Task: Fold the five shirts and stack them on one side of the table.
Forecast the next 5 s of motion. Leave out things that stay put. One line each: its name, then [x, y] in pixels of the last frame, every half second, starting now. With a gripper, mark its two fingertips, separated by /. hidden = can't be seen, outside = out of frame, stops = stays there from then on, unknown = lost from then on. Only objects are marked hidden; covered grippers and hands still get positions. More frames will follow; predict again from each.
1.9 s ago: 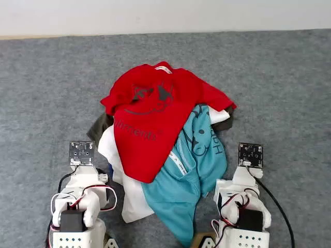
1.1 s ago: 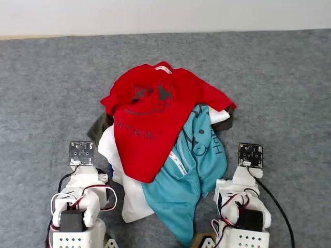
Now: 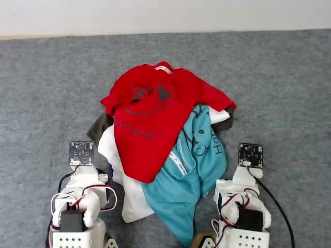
red shirt: [156, 111] [156, 111] [156, 111] [156, 111] [156, 111] [156, 111] [156, 111] [156, 108] [156, 102] [77, 102] [30, 116]
teal shirt: [181, 165] [181, 165] [181, 165] [181, 165] [181, 165] [181, 165] [181, 165] [179, 160] [175, 151] [59, 126] [10, 144]
left gripper: [93, 173]/[98, 173] [93, 173]/[98, 173] [87, 155]/[92, 154] [97, 140]/[103, 140] [130, 130]/[137, 133] [154, 132]/[164, 141] [161, 138]/[179, 154] [159, 132]/[174, 145] [154, 120]/[158, 123] outside outside

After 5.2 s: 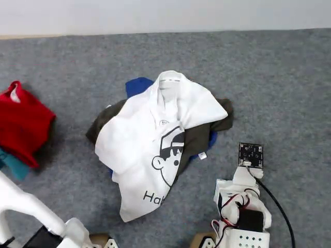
teal shirt: [8, 162] [13, 165] [18, 168] stops
white shirt: [153, 138] [153, 138] [153, 138] [154, 139] [155, 139] [153, 132] [78, 111] [24, 113] [13, 127] stops
left gripper: outside outside [58, 113]/[90, 118] [99, 127]/[120, 132] [141, 141]/[150, 145] [147, 131]/[152, 134] [54, 103]/[59, 104] outside outside outside [147, 129]/[169, 145]

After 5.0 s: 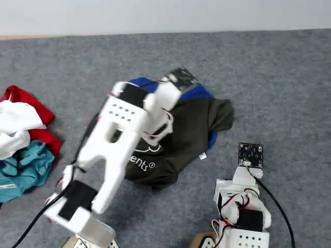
dark olive shirt: [157, 135] [157, 134] [151, 118] [28, 115] [26, 123] [23, 132] [20, 139] [20, 140] [20, 142] stops
left gripper: [147, 129]/[169, 145] [159, 138]/[164, 143] [130, 93]/[136, 96] outside outside outside outside [12, 147]/[50, 141] [63, 134]/[103, 138] [117, 154]/[137, 163] [102, 145]/[118, 151]
right gripper: [231, 182]/[236, 182] [231, 182]/[236, 182] [231, 182]/[236, 182] [231, 182]/[236, 182] [231, 182]/[236, 182] [231, 182]/[236, 182] [231, 182]/[236, 182] [231, 182]/[236, 182] [231, 182]/[236, 182] [231, 182]/[236, 182] [228, 172]/[234, 173]

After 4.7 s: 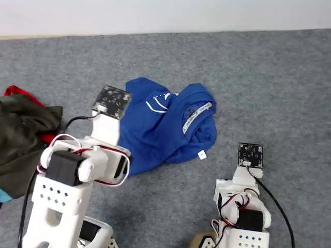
blue shirt: [160, 129] [160, 129] [160, 129] [160, 129] [160, 129] [160, 129] [160, 128] [163, 125] [171, 119] [184, 117] [194, 120]
left gripper: [111, 152]/[127, 160] [97, 139]/[112, 145] [80, 132]/[95, 135] [52, 137]/[67, 138] [30, 145]/[44, 144] [30, 145]/[44, 144] [30, 145]/[44, 144] [30, 145]/[44, 144] [41, 143]/[57, 144] [71, 136]/[89, 142] [104, 133]/[123, 145]
right gripper: [231, 182]/[236, 182] [226, 166]/[233, 167] [216, 155]/[223, 154] [187, 155]/[193, 149] [148, 164]/[155, 153] [122, 175]/[129, 159] [118, 170]/[123, 160] [122, 157]/[125, 152] [157, 131]/[161, 128] [219, 113]/[223, 110] [252, 119]/[257, 115]

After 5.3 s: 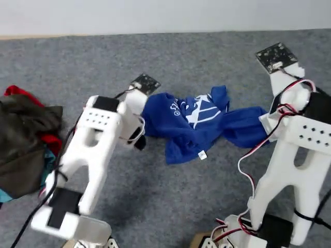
blue shirt: [199, 122] [200, 123] [200, 123] [201, 122] [198, 115] [174, 112] [100, 137] [110, 149] [117, 143] [124, 138] [125, 135]
left gripper: [123, 133]/[142, 148] [129, 125]/[147, 137] [137, 124]/[148, 132] [142, 116]/[146, 120] [121, 75]/[126, 78] [67, 57]/[74, 60] [43, 67]/[49, 70] [87, 91]/[93, 94] [73, 99]/[79, 101] [59, 107]/[65, 109] [48, 113]/[53, 114]
right gripper: [266, 123]/[271, 120] [266, 124]/[270, 121] [265, 124]/[270, 121] [267, 122]/[272, 119] [281, 107]/[286, 104] [303, 85]/[314, 79] [297, 112]/[325, 96] [270, 124]/[297, 108] [235, 135]/[258, 120] [201, 145]/[218, 132] [171, 141]/[187, 128]

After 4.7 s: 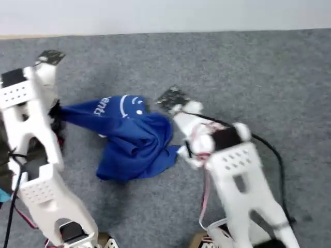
blue shirt: [127, 135] [124, 135] [123, 135] [122, 136] [121, 134] [122, 130] [125, 135] [126, 140] stops
left gripper: [54, 111]/[59, 112] [43, 115]/[48, 116] [39, 117]/[43, 118] [38, 117]/[43, 118] [39, 111]/[43, 112] [47, 94]/[51, 96] [57, 112]/[62, 114] [60, 126]/[65, 128] stops
right gripper: [187, 150]/[203, 136] [161, 136]/[176, 123] [144, 130]/[159, 117] [141, 127]/[151, 119] [146, 117]/[150, 113] [160, 100]/[164, 97] [155, 118]/[162, 112] [152, 133]/[162, 125] [158, 137]/[170, 127] [160, 136]/[166, 130] [165, 128]/[170, 125]

